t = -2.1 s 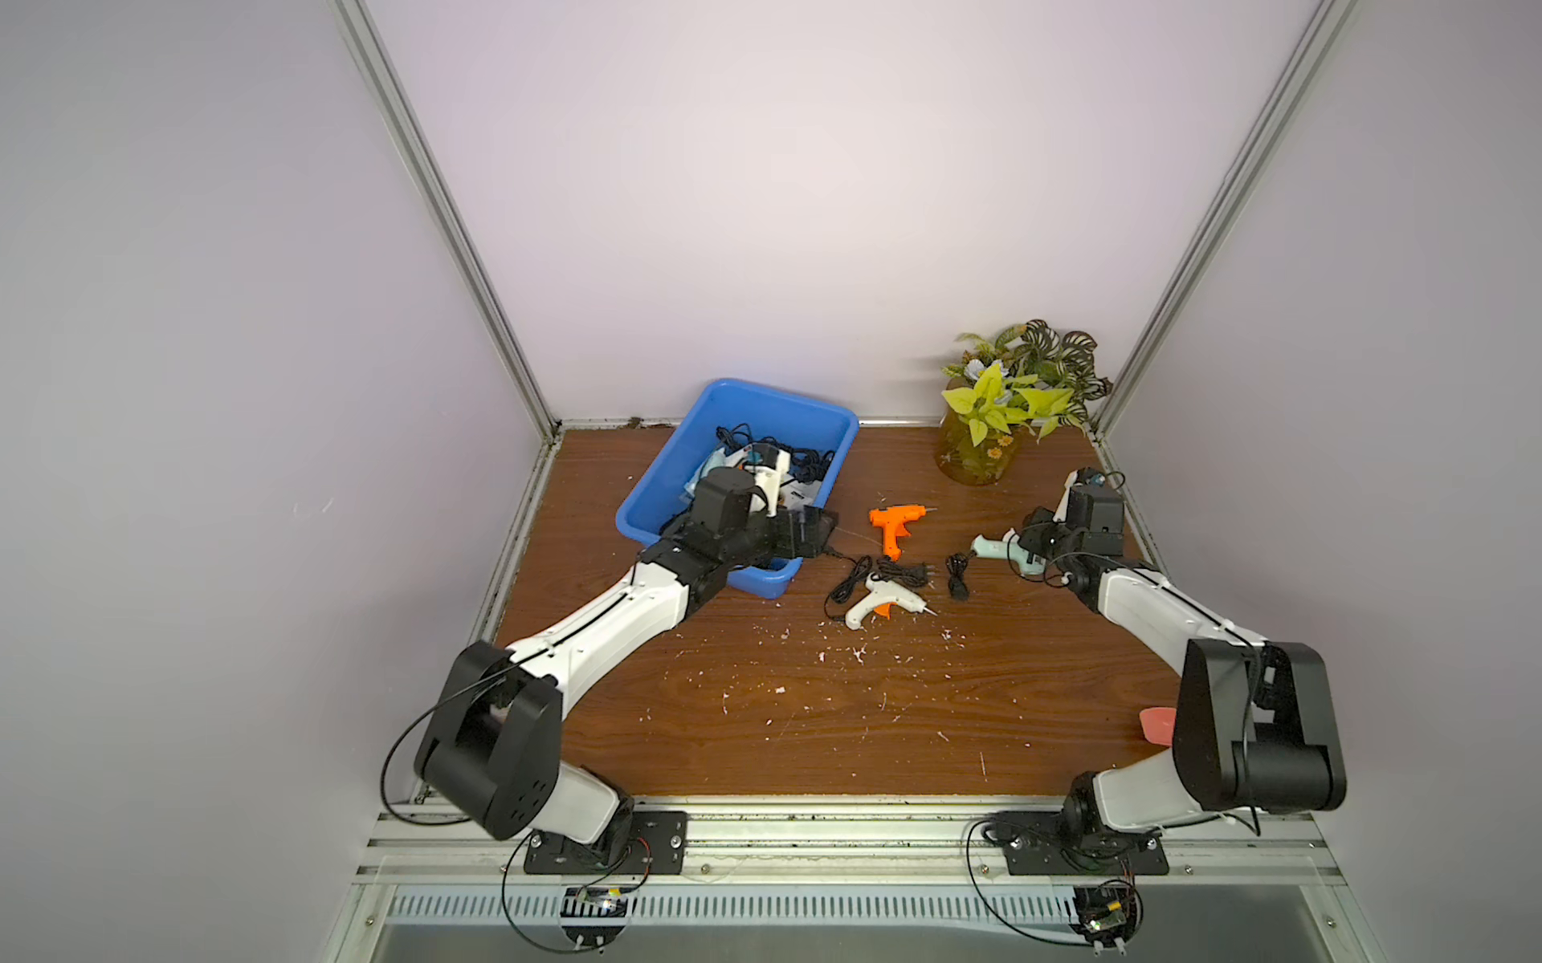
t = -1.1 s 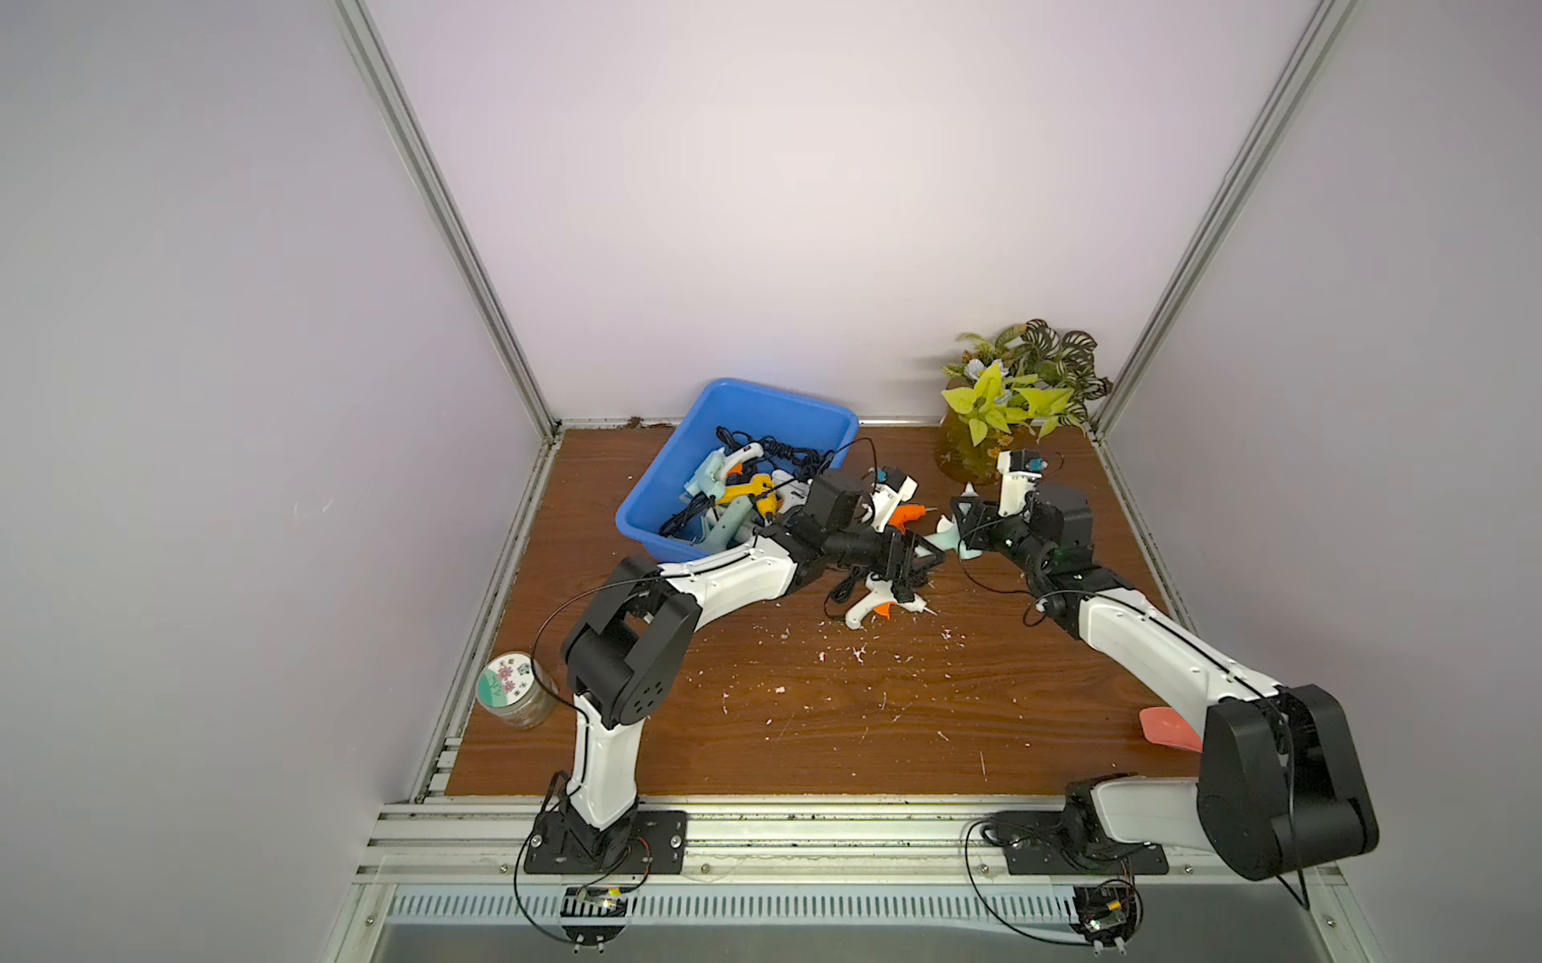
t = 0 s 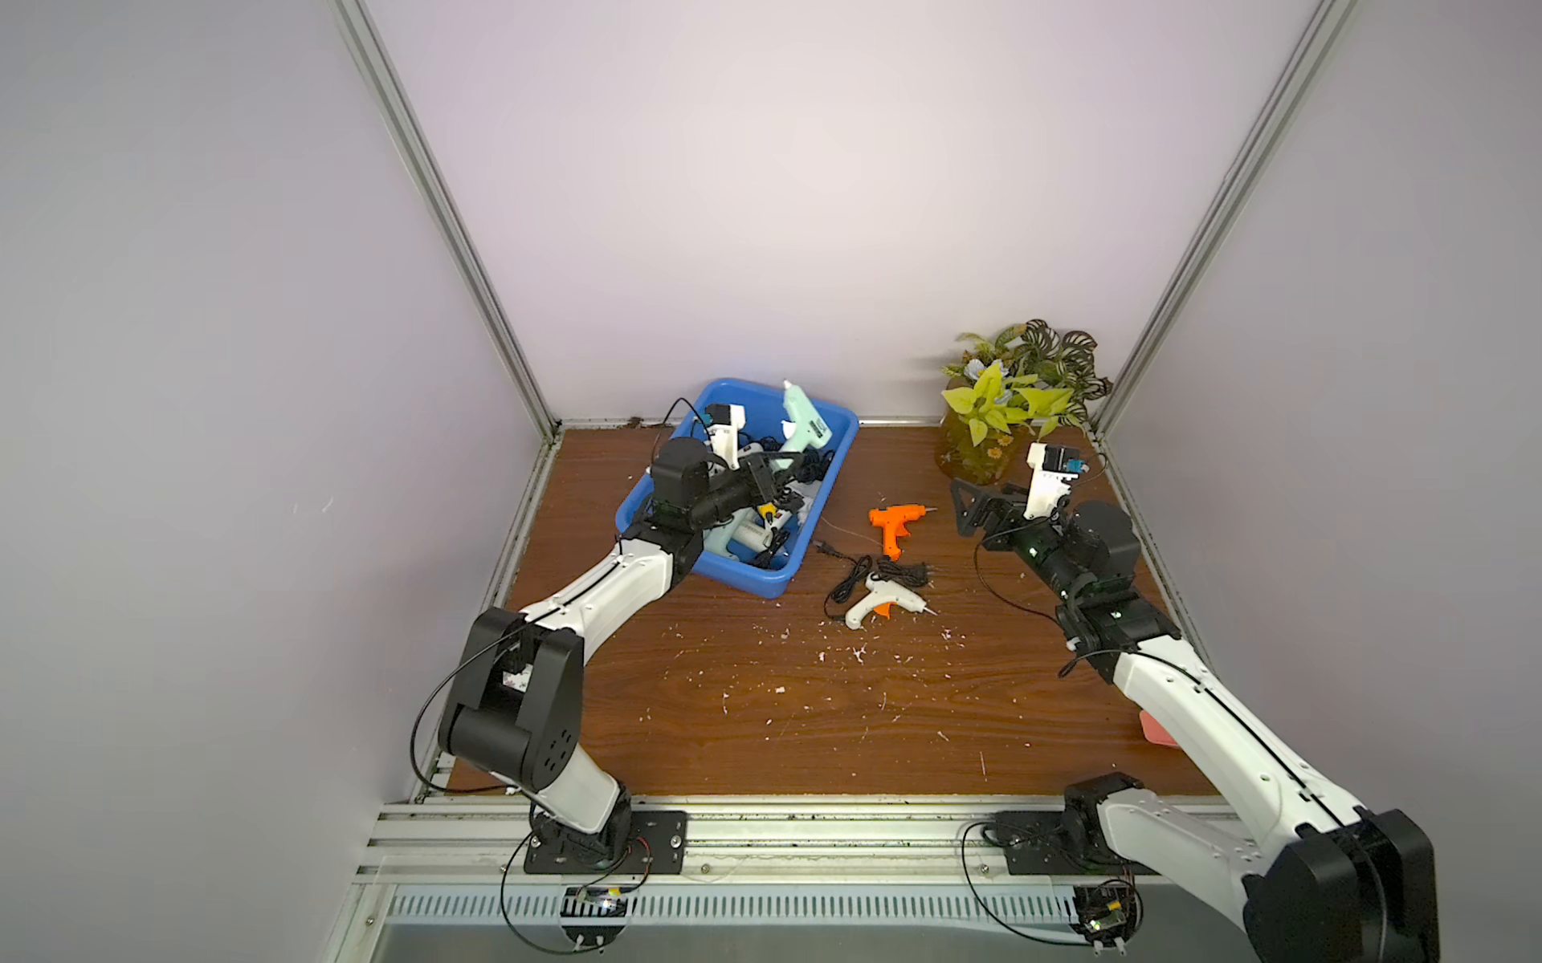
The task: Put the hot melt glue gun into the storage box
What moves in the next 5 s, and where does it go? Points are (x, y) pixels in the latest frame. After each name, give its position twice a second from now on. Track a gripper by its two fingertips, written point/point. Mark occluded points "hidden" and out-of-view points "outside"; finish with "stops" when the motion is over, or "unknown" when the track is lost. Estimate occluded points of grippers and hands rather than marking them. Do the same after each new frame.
mint green glue gun: (800, 421) (789, 438) (778, 455) (772, 460) (771, 460) (771, 460) (771, 460) (771, 460) (771, 460) (771, 460) hidden
orange glue gun: (896, 525) (896, 525) (896, 525) (896, 525) (896, 525) (896, 525) (898, 523) (899, 501) (882, 476) (854, 476) (834, 480)
robot's left gripper: (794, 463)/(802, 460) (776, 467)/(782, 460) (768, 474)/(784, 455) (699, 476)/(732, 446) (617, 533)/(651, 495) (606, 532)/(640, 496) (611, 532)/(646, 497) (634, 515)/(670, 487) (744, 484)/(781, 471) (841, 496)/(868, 493) (847, 489)/(854, 488)
robot's right gripper: (956, 482)/(1003, 486) (959, 490)/(1008, 496) (953, 521)/(993, 526) (915, 539)/(949, 542) (879, 538)/(905, 539) (877, 543)/(902, 542) (886, 537)/(898, 537) (895, 528)/(907, 527) (875, 505)/(887, 502) (841, 522)/(851, 514) (835, 522)/(846, 514)

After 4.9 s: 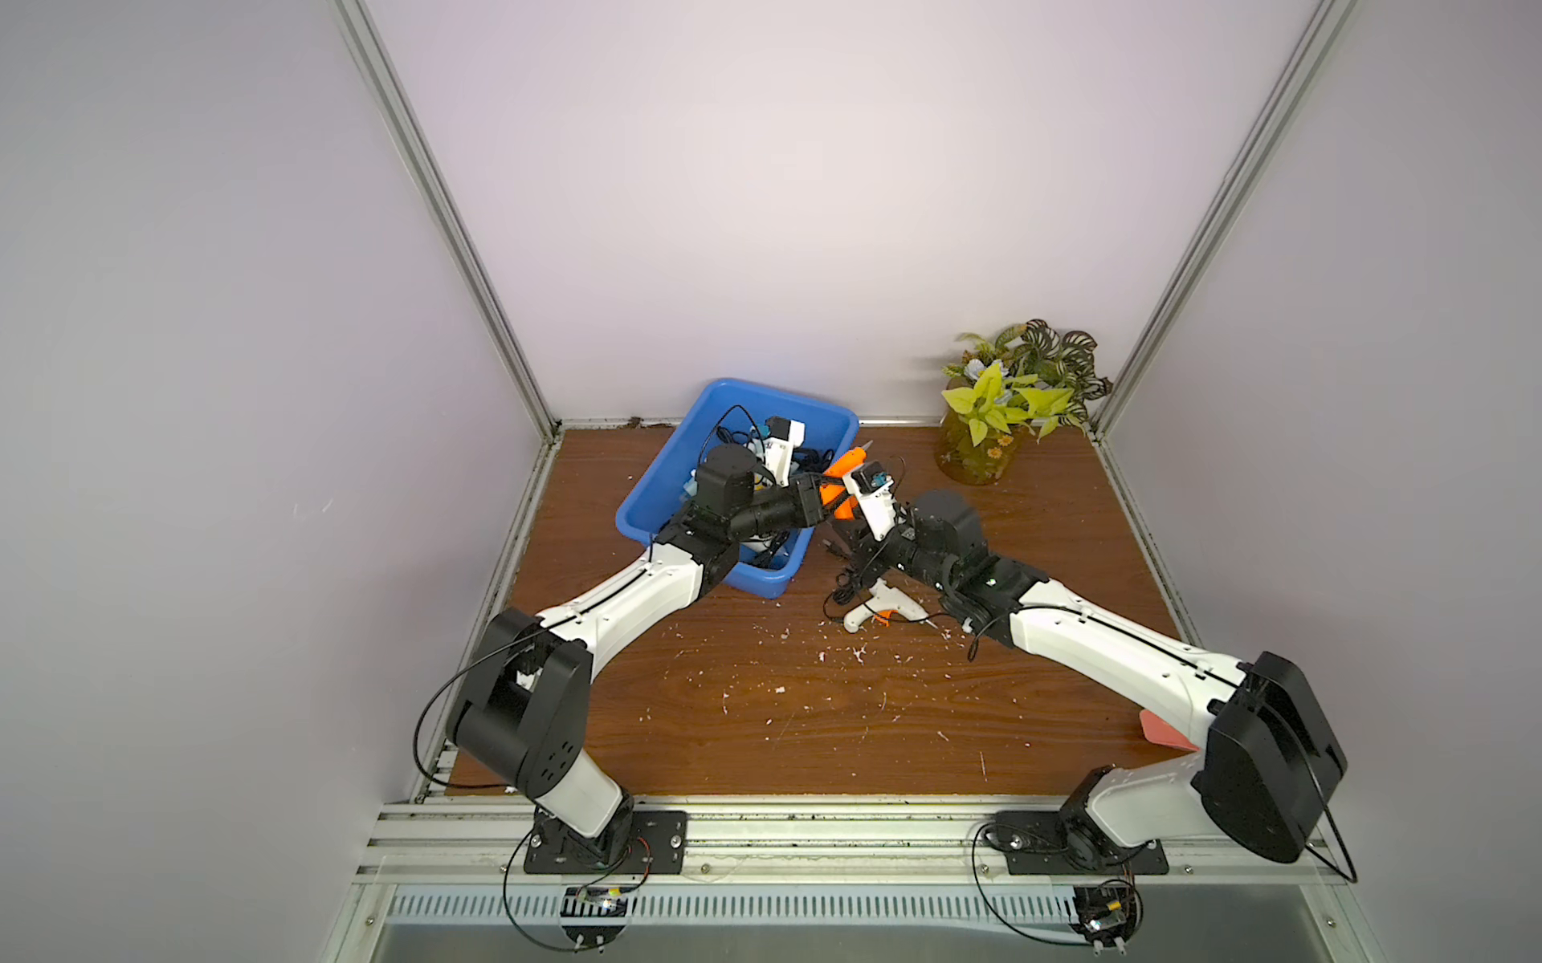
orange glue gun: (841, 479) (817, 481) (752, 459) (738, 473) (742, 495) (736, 502) stops
robot's left gripper: (848, 490)/(856, 488) (818, 482)/(824, 479) (732, 440)/(737, 437) (737, 482)/(743, 478) (725, 483)/(741, 476) (663, 468)/(709, 452) (632, 497)/(683, 475) stops
robot's right gripper: (835, 523)/(846, 515) (819, 529)/(860, 499) (843, 505)/(899, 483) (862, 530)/(918, 517) (893, 559)/(936, 555) (889, 589)/(924, 586) (894, 602)/(925, 597) (908, 623)/(926, 620) (912, 627)/(937, 621) (892, 624)/(922, 611) (901, 617)/(915, 610)

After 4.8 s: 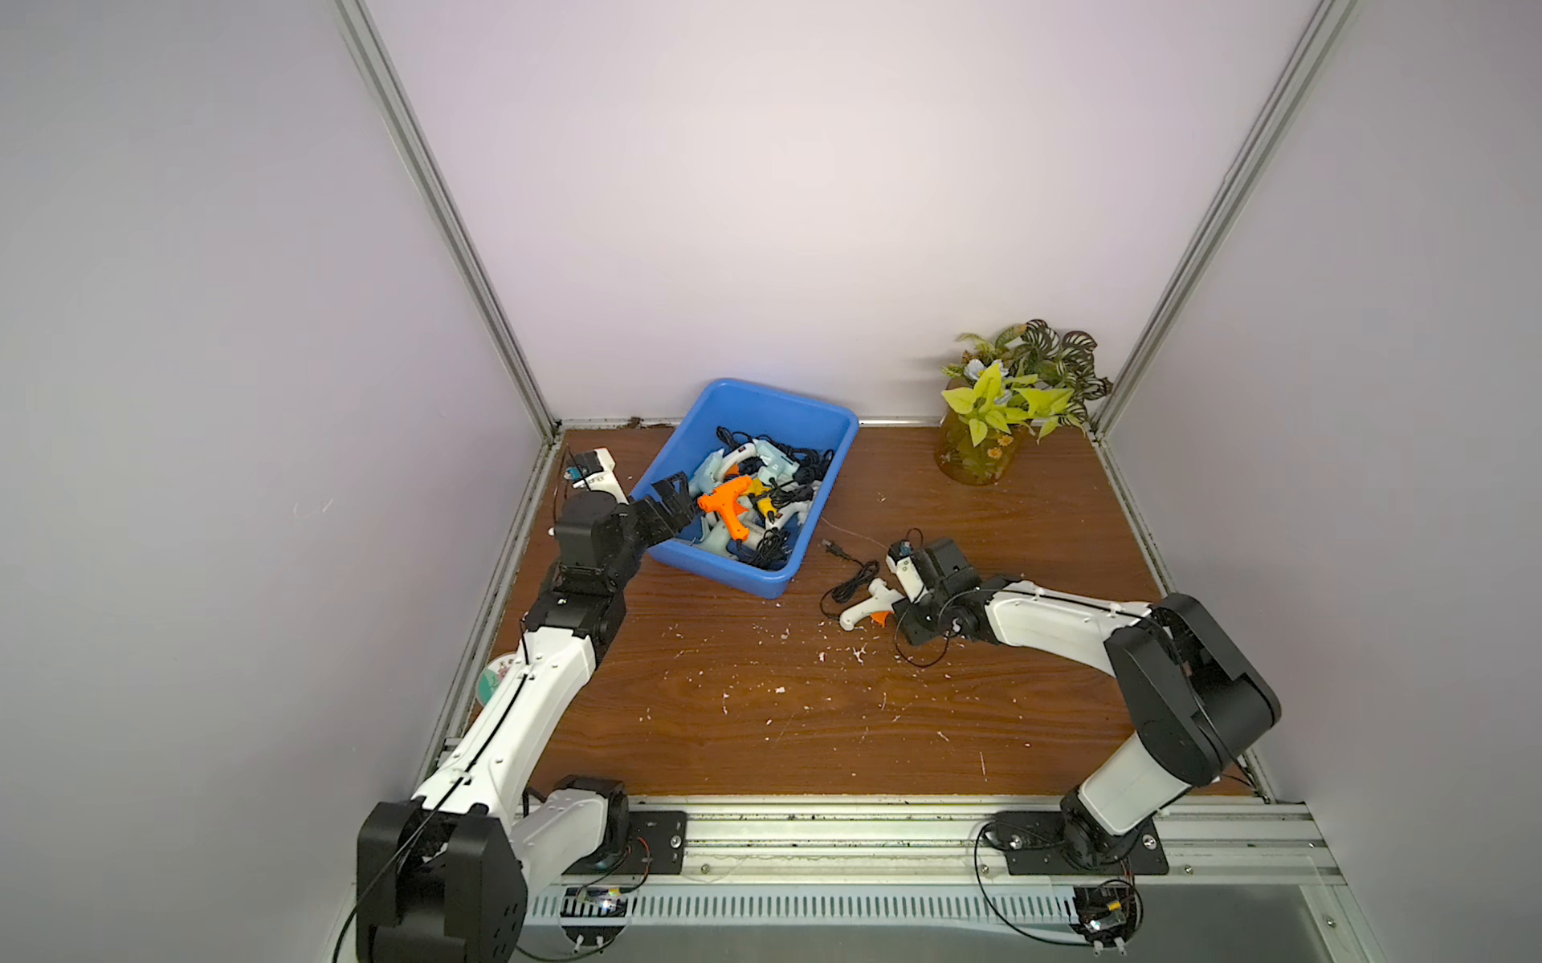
white glue gun with orange trigger: (882, 604) (891, 592) (915, 544) (925, 510) (921, 505) (925, 502) (914, 471) (855, 407) (795, 412) (747, 402) (774, 447)
robot's left gripper: (633, 499)/(681, 475) (640, 497)/(686, 474) (728, 504)/(768, 490) (852, 511)/(887, 508) (888, 508)/(905, 504) (896, 500)/(901, 498) (905, 460)/(911, 460) (832, 396)/(840, 395) (777, 402)/(785, 398) (731, 391)/(740, 387) (760, 439)/(766, 434)
robot's right gripper: (897, 620)/(918, 610) (911, 612)/(926, 606) (934, 568)/(951, 564) (932, 539)/(949, 537) (924, 536)/(941, 534) (925, 535)/(942, 534) (917, 534)/(972, 530) (936, 546)/(993, 543) stops

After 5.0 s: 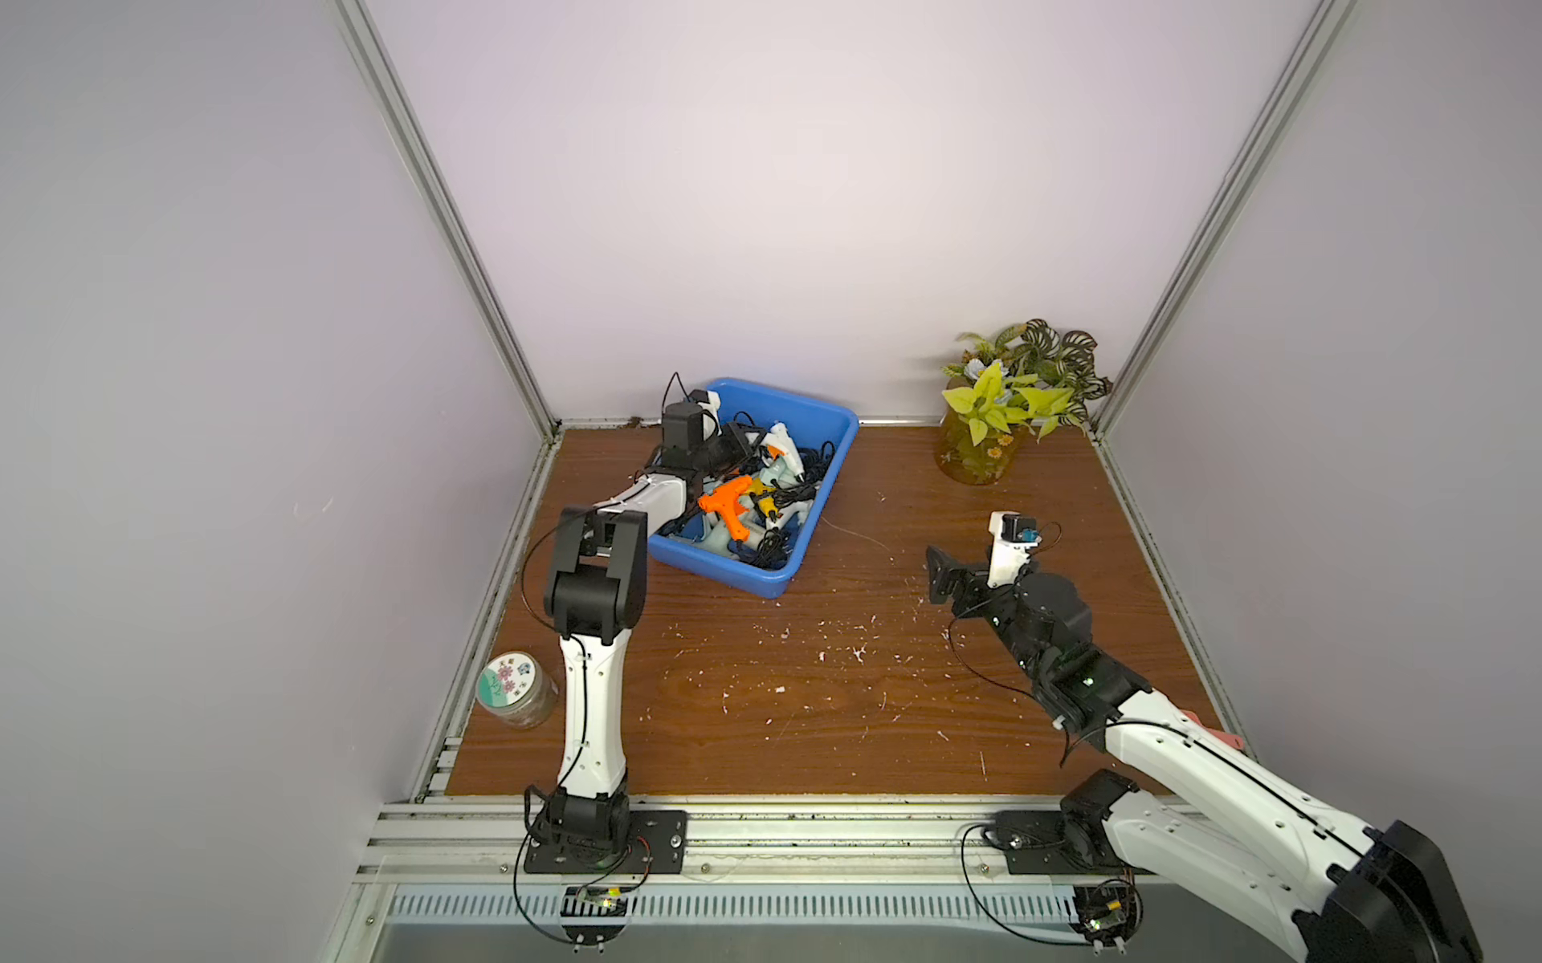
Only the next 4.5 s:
robot's left gripper: (760, 438)/(766, 433) (756, 443)/(775, 428) (665, 426)/(707, 401) (626, 522)/(675, 502) (623, 585)/(679, 577) (613, 581)/(675, 585) (623, 580)/(682, 587) (614, 567)/(670, 571) (619, 551)/(675, 559) (619, 551)/(675, 559)
robot's right gripper: (929, 550)/(985, 548) (928, 553)/(984, 550) (944, 549)/(1002, 549) (974, 573)/(1036, 576) (995, 593)/(1060, 599) (1028, 584)/(1095, 596) (1010, 586)/(1073, 589) (1000, 572)/(1060, 572) (1004, 555)/(1062, 556) (1004, 555)/(1062, 556)

